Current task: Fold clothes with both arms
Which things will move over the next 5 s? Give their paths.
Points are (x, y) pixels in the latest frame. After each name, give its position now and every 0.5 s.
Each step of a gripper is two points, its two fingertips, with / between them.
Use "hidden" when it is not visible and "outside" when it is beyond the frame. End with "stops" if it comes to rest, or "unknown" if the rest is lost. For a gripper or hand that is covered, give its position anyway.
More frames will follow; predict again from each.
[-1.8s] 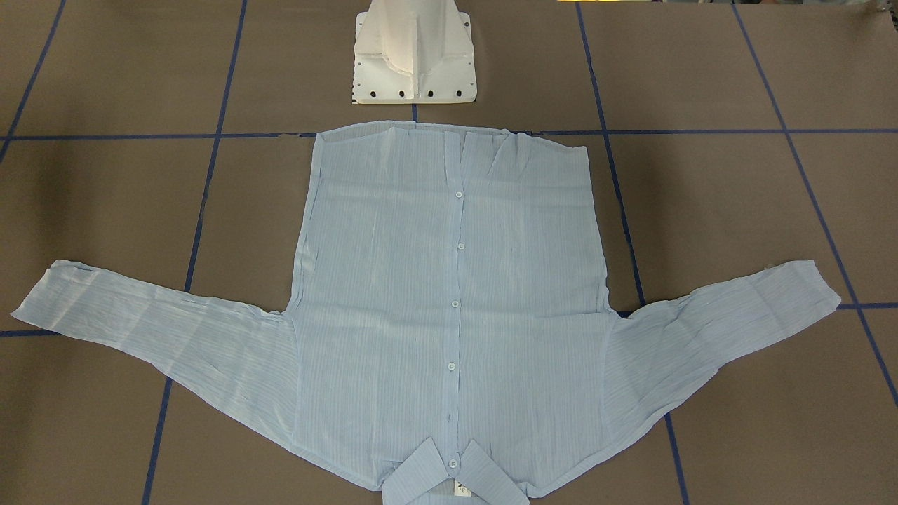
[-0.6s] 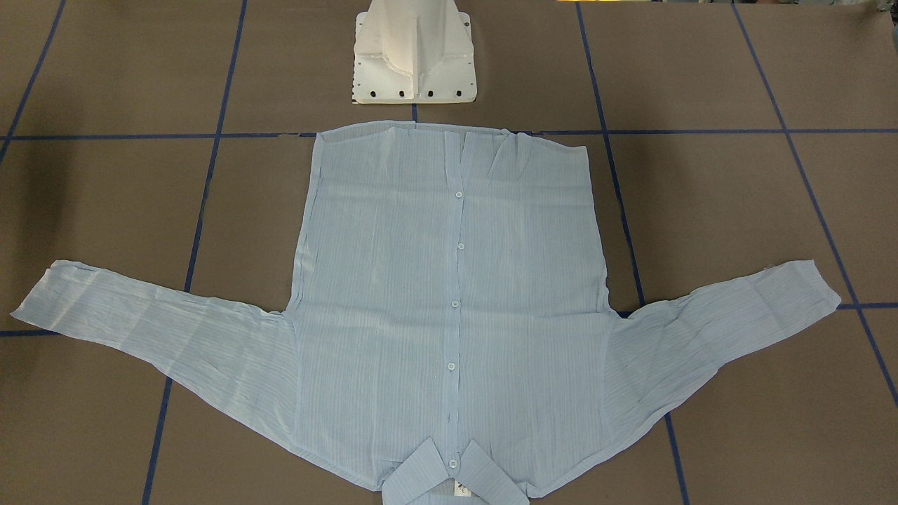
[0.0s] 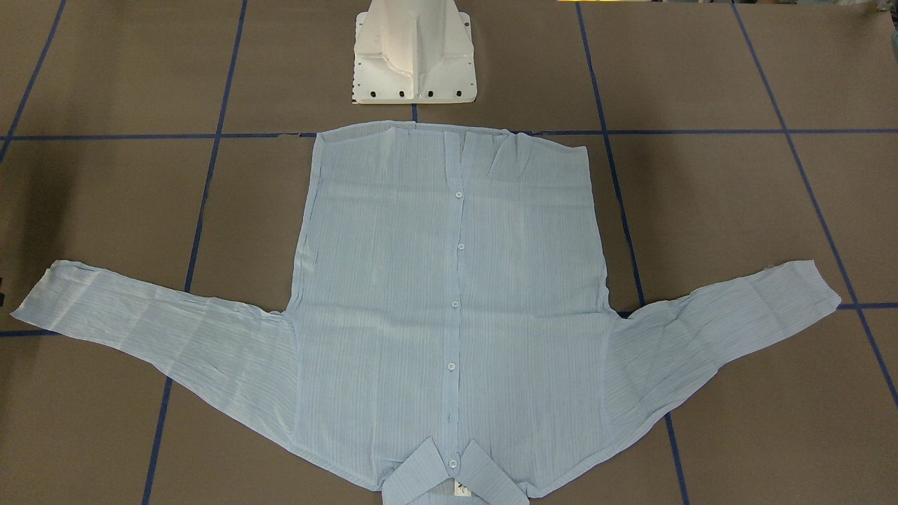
light blue button-up shirt: (443, 314) (443, 314) (443, 314) (445, 314) (447, 314) (449, 314) (459, 314) (474, 314) (479, 313) stops
robot's left gripper: outside outside outside outside/(897, 198) outside/(896, 197) outside/(894, 195) outside/(893, 195) outside/(893, 195) outside/(892, 194) outside/(892, 195) outside/(874, 225)
robot's right gripper: (2, 301)/outside (23, 307)/outside (39, 308)/outside (38, 309)/(9, 313) (36, 305)/(36, 305) (95, 299)/(94, 299) (274, 314)/(273, 314) (440, 321)/(439, 321) (525, 307)/(524, 307) (542, 302)/(539, 302) (568, 301)/(520, 295)

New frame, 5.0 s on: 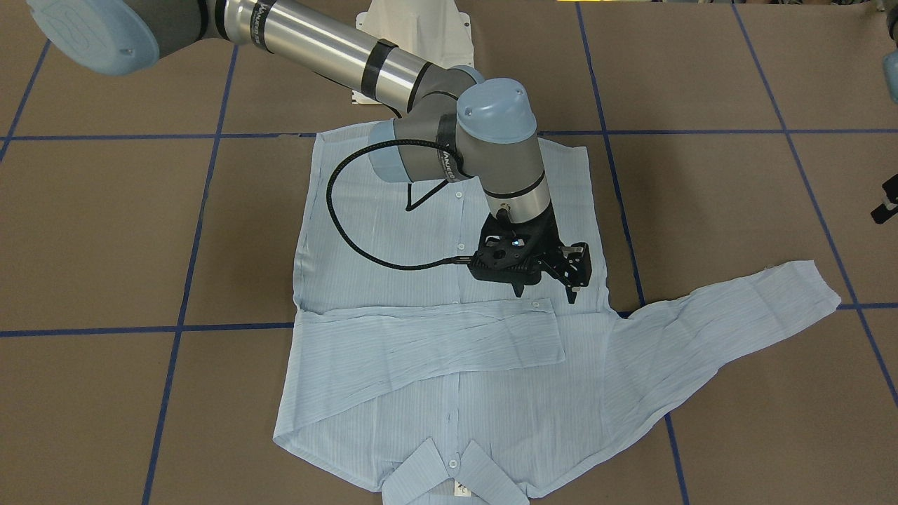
light blue button-up shirt: (481, 313) (481, 313) (481, 313) (481, 313) (481, 313) (481, 313) (481, 313) (481, 313) (474, 313) (463, 311) (456, 310)
robot's left gripper: outside/(876, 221) (889, 288)/(842, 284) (875, 283)/(834, 285) (862, 275)/(824, 277) (841, 272)/(806, 272) (828, 269)/(800, 269) (818, 267)/(805, 267) (802, 267)/(802, 267) (735, 281)/(735, 281) (524, 306)/(524, 306) (398, 294)/(398, 294)
robot's right gripper: (568, 300)/(522, 295) (497, 320)/(445, 308) (376, 328)/(329, 316) (334, 312)/(290, 301) (323, 306)/(279, 296) (320, 304)/(276, 294) (320, 305)/(277, 294) (319, 305)/(275, 294) (302, 308)/(259, 296) (271, 310)/(227, 300) (259, 309)/(215, 300)

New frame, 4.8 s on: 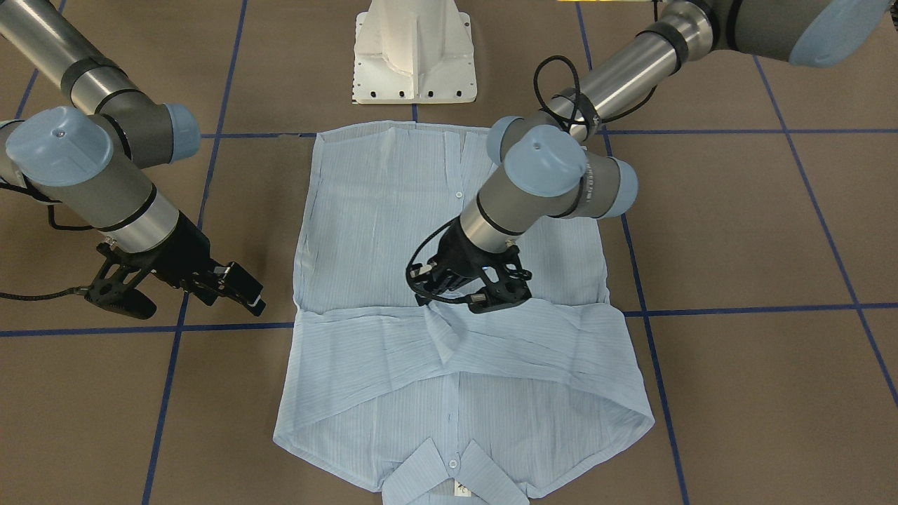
robot's left gripper: (424, 304)/(424, 304) (382, 285)/(381, 285) (415, 257)/(373, 257) (482, 229)/(439, 223) (501, 228)/(459, 221) (503, 229)/(461, 222) (504, 229)/(462, 222) (508, 228)/(467, 221) (547, 214)/(508, 212) (604, 174)/(567, 179) (602, 158)/(568, 163)
robot's right gripper: (261, 310)/(217, 301) (254, 306)/(211, 297) (279, 260)/(237, 253) (331, 171)/(292, 159) (343, 142)/(309, 128) (339, 146)/(308, 133) (330, 148)/(310, 138) (323, 143)/(322, 143) stops

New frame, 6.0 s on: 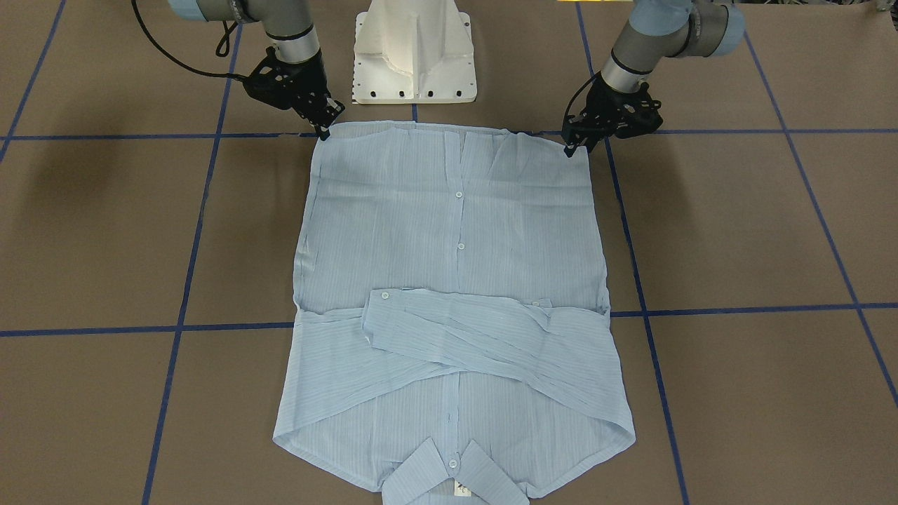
light blue button-up shirt: (455, 310) (454, 306) (451, 298) (452, 313) (453, 337) (454, 361) stops
robot's left gripper: (579, 154)/(571, 156) (569, 140)/(569, 140) (554, 99)/(554, 99) (575, 107)/(575, 107) (614, 214)/(614, 214) (644, 310)/(643, 310) (648, 383)/(648, 384) (642, 414)/(642, 414) (634, 415)/(633, 415) (643, 410)/(643, 410) (653, 409)/(651, 409)
robot's right gripper: (325, 139)/(325, 138) (325, 136)/(325, 136) (307, 119)/(307, 118) (291, 131)/(291, 131) (280, 193)/(280, 192) (255, 279)/(255, 279) (278, 363)/(277, 363) (279, 389)/(279, 388) (277, 396)/(277, 396) (285, 405)/(285, 405) (300, 418)/(277, 397)

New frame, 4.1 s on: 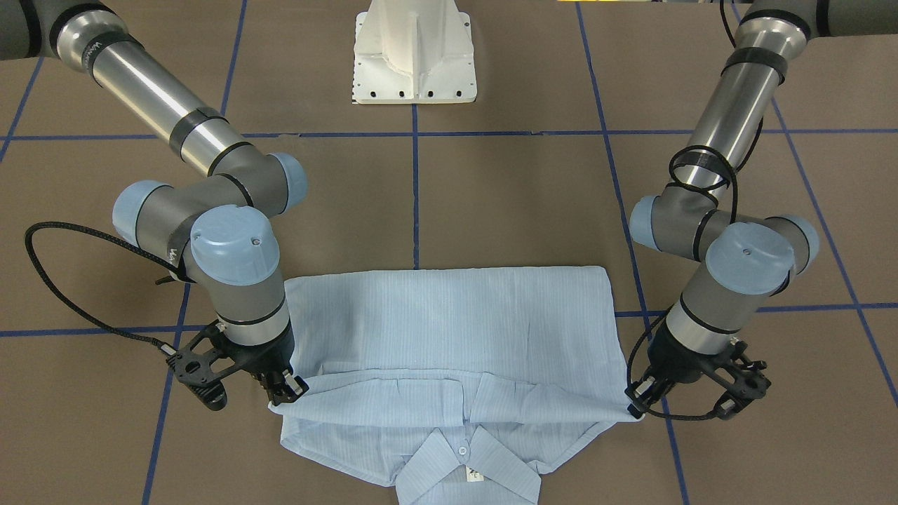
light blue button-up shirt: (456, 368) (456, 368) (456, 368) (456, 368) (456, 368) (456, 368) (456, 368) (450, 357) (418, 298) (386, 238) (365, 200)
robot's left gripper: (634, 414)/(634, 414) (644, 409)/(644, 409) (660, 408)/(657, 410) (675, 405)/(666, 410) (676, 399)/(667, 404) (683, 391)/(674, 395) (687, 390)/(678, 394) (687, 390)/(678, 394) (677, 363)/(668, 365) (637, 319)/(628, 321) (575, 270)/(561, 274)
robot's right gripper: (279, 399)/(279, 399) (287, 407)/(285, 405) (305, 418)/(276, 392) (312, 358)/(279, 334) (302, 297)/(273, 276) (303, 291)/(279, 275) (303, 295)/(287, 284) (299, 272)/(298, 272) (297, 155)/(296, 155) (311, 55)/(311, 55) (323, 56)/(299, 40)

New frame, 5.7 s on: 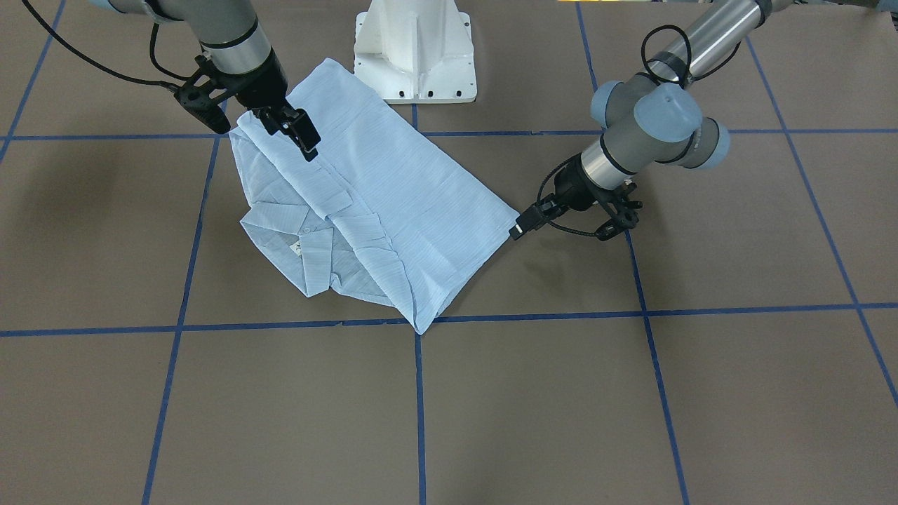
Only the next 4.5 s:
light blue button-up shirt: (366, 202) (366, 202) (367, 203) (368, 205) (387, 233) (409, 266) (418, 279) stops
robot's left gripper: (529, 227)/(509, 236) (517, 216)/(498, 226) (513, 221)/(502, 227) (518, 258)/(517, 258) (522, 368)/(521, 369) (543, 392)/(523, 400) (604, 328)/(582, 331) (635, 288)/(613, 288) (641, 283)/(619, 283) (644, 282)/(621, 282)
robot's right gripper: (312, 162)/(277, 139) (317, 181)/(283, 158) (319, 184)/(284, 160) (319, 184)/(285, 160) (321, 184)/(287, 161) (337, 197)/(301, 175) (375, 171)/(329, 163) (396, 158)/(352, 169) (402, 155)/(363, 170) (403, 157)/(367, 172)

